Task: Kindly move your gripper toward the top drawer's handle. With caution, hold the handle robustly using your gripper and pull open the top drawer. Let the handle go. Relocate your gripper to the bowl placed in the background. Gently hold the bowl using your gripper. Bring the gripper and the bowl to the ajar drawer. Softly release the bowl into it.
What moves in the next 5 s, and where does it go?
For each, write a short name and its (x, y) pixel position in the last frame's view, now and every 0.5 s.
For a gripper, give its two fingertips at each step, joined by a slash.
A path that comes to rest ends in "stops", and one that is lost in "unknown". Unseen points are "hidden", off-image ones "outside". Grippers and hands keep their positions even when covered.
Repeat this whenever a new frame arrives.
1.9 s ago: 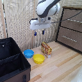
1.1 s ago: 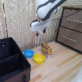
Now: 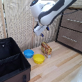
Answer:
brown fabric drawer: (72, 20) (72, 20) (72, 20) (72, 20) (72, 20) (72, 20) (72, 20) (72, 20) (72, 20) (72, 20) (70, 22)
gripper: (48, 30)/(43, 35) (49, 28)/(45, 34) (50, 26)/(47, 33) (53, 24)/(52, 31) (61, 20)/(59, 28) (66, 17)/(63, 25) (70, 16)/(67, 24) (74, 17)/(72, 24) (77, 19)/(75, 25) (77, 20)/(76, 22) (72, 22)/(72, 23)

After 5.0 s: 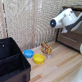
brown fabric drawer: (70, 22) (69, 23) (68, 24) stops
gripper: (72, 22)/(72, 23) (65, 24)/(65, 26) (62, 26)/(61, 28) (57, 24)/(56, 31) (53, 28)/(52, 35) (53, 32)/(51, 39) (51, 36)/(48, 43) (47, 41)/(43, 46) (39, 44)/(35, 49) (33, 43)/(29, 47) (35, 42)/(30, 45)

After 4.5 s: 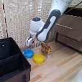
blue bowl: (29, 54) (29, 54) (29, 54) (29, 54) (30, 54) (31, 54) (31, 54) (29, 50) (30, 45) (32, 38) (33, 31)
yellow bowl: (39, 59) (39, 59) (39, 59) (39, 59) (39, 59) (39, 59) (41, 60) stops
gripper: (33, 43)/(29, 47) (35, 42)/(30, 45) (38, 44)/(32, 46) (40, 51)/(34, 53) (40, 54)/(34, 56) (39, 54)/(35, 55) (36, 53)/(36, 54) (34, 50)/(34, 50) (34, 43)/(33, 43) (36, 37)/(36, 37) (39, 31)/(39, 31)

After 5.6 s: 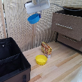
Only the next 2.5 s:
blue bowl: (34, 19) (40, 8) (50, 0) (58, 3) (66, 6) (71, 7)
gripper: (39, 19)/(39, 19) (46, 7)/(46, 7) outside outside outside (78, 7)/(78, 8)

